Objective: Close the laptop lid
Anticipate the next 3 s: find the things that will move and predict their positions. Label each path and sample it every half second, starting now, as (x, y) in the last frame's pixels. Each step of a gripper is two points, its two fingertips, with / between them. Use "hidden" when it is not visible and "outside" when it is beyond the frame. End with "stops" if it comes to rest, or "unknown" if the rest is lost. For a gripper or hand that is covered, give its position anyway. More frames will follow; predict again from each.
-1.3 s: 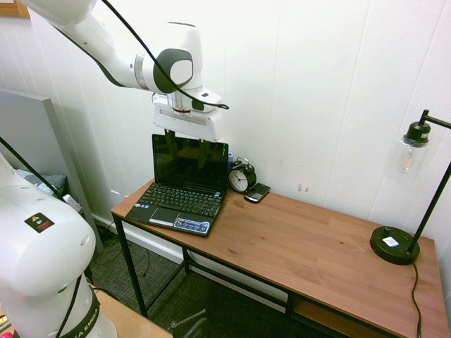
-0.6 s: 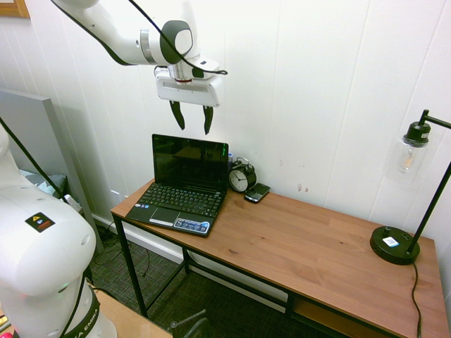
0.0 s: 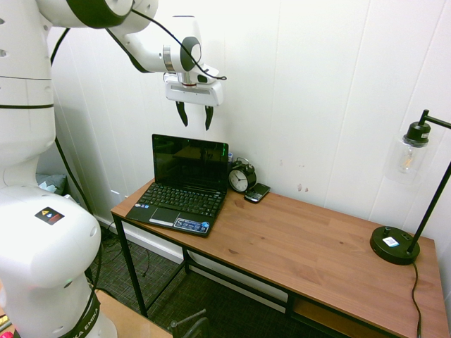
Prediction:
black laptop: (183, 185) (183, 185) (183, 185) (183, 185) (181, 187) (178, 197) (177, 206)
gripper: (207, 129)/(188, 125) (203, 139)/(184, 134) (200, 140)/(187, 137) (195, 141)/(190, 140) (188, 146)/(188, 146) (182, 167)/(182, 167) (178, 188)/(178, 188)

